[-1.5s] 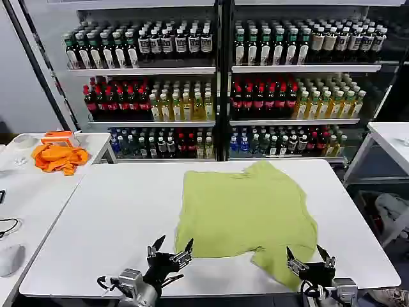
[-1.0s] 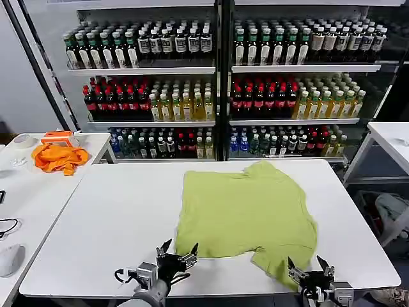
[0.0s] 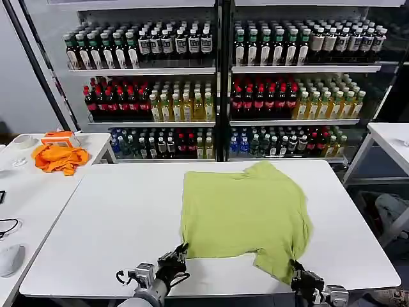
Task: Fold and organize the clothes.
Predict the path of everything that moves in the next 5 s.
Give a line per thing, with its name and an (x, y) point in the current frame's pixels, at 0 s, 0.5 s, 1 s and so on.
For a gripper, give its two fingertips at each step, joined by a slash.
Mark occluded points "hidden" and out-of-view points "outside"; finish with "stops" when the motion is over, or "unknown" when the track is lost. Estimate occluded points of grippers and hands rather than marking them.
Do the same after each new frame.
green T-shirt: (247, 216) (245, 215) (244, 213) (243, 209) (242, 204) (242, 202) (243, 202) (243, 202) (243, 204) (242, 212) (237, 225)
robot's left gripper: (186, 246)/(186, 246) (185, 243)/(185, 243) (178, 232)/(178, 232) (180, 223)/(180, 223) (184, 210)/(185, 210) (177, 207)/(196, 208) (176, 210)/(195, 211) (189, 217)/(189, 217) (190, 220)/(190, 220) (188, 225)/(188, 225) (176, 239)/(177, 239)
robot's right gripper: (291, 263)/(291, 263) (294, 254)/(294, 254) (298, 237)/(298, 237) (297, 220)/(297, 220) (298, 208)/(298, 208) (283, 211)/(304, 208) (292, 216)/(314, 214) (300, 225)/(300, 225) (299, 229)/(299, 229) (299, 237)/(299, 237) (297, 253)/(297, 253)

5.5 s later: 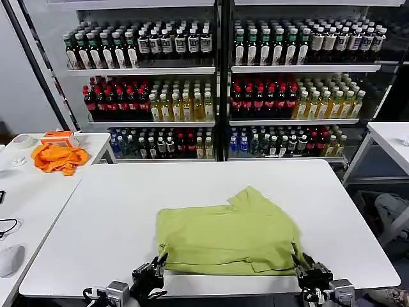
robot's left gripper: (155, 252)/(177, 255) (144, 237)/(167, 241) (148, 212)/(169, 215) (160, 207)/(163, 208) (163, 210)/(163, 210) (165, 211)/(166, 211) (167, 198)/(168, 198) (169, 198)/(169, 198) (170, 199)/(171, 199) stops
robot's right gripper: (286, 255)/(311, 250) (285, 227)/(309, 223) (264, 199)/(284, 197) (259, 196)/(261, 196) (257, 198)/(257, 198) (255, 198)/(255, 198) (259, 187)/(259, 187) (255, 190)/(275, 187) (249, 194)/(267, 192) (253, 196)/(253, 196) (252, 195)/(252, 195)

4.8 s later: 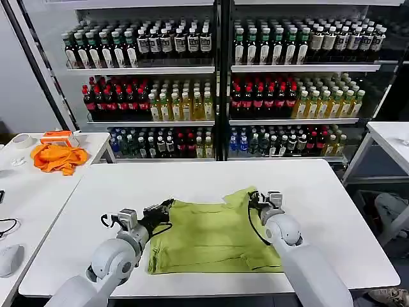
green T-shirt: (224, 235) (224, 235) (225, 236) (225, 238) (225, 242) (226, 248) (225, 249) (225, 249) (226, 249) (227, 249) (206, 246)
robot's left gripper: (172, 199)/(173, 199) (172, 197)/(173, 198) (172, 197)/(172, 197) (170, 203)/(171, 203) (165, 212)/(165, 212) (155, 222)/(174, 227) (151, 222)/(171, 228) (151, 232)/(172, 235) (164, 241)/(164, 241) (166, 239)/(167, 239) (145, 225)/(146, 225)
robot's right gripper: (252, 196)/(252, 196) (253, 191)/(253, 191) (260, 188)/(260, 188) (267, 198)/(267, 198) (276, 207)/(276, 207) (267, 228)/(289, 226) (272, 232)/(294, 231) (275, 234)/(298, 233) (273, 233)/(296, 233) (277, 232)/(301, 232) (281, 228)/(304, 228)

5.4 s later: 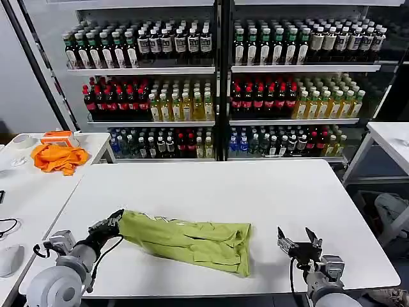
green T-shirt: (189, 243) (188, 243) (188, 243) (188, 243) (189, 243) (184, 240) (172, 236) (164, 233) (181, 237) (182, 238) (183, 240)
robot's left gripper: (121, 210)/(122, 210) (112, 216)/(133, 213) (117, 217)/(138, 215) (133, 222)/(133, 222) (132, 224)/(132, 223) (132, 216)/(132, 216) (101, 206)/(102, 206) (123, 196)/(124, 195) (167, 211)/(183, 205) (182, 218)/(200, 216) (147, 222)/(166, 219)

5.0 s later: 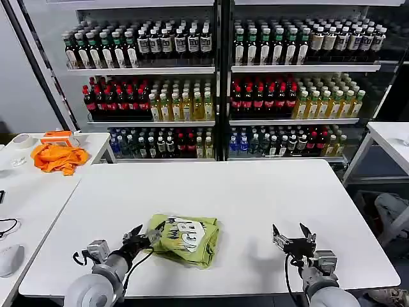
green T-shirt: (183, 240) (183, 240) (186, 240) (165, 231) (121, 217) (90, 216) (115, 230) (148, 238) (168, 245) stops
robot's left gripper: (147, 222)/(166, 219) (147, 227)/(165, 224) (161, 229)/(162, 228) (163, 221)/(163, 221) (114, 200)/(114, 199) (81, 193)/(82, 193) (127, 213)/(128, 213) (155, 224)/(177, 234) (185, 225)/(208, 232) (147, 214)/(170, 214) (128, 213)/(151, 210)
robot's right gripper: (275, 225)/(297, 224) (276, 224)/(299, 223) (276, 224)/(299, 223) (278, 223)/(301, 222) (273, 219)/(296, 218) (269, 218)/(291, 217) (271, 218)/(293, 217) (270, 217)/(292, 216) (255, 217)/(277, 216) (213, 232)/(234, 230) (200, 247)/(200, 247)

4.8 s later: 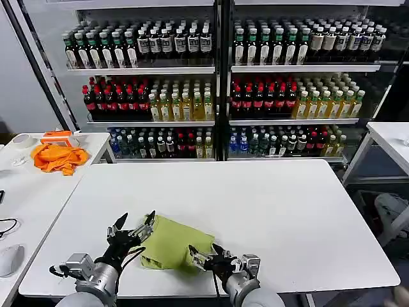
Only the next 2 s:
green T-shirt: (169, 245) (172, 243) (187, 235) (216, 223) (223, 221)
robot's right gripper: (193, 244)/(213, 242) (199, 245)/(199, 245) (210, 234)/(210, 234) (234, 216)/(253, 211) (254, 201)/(275, 196)

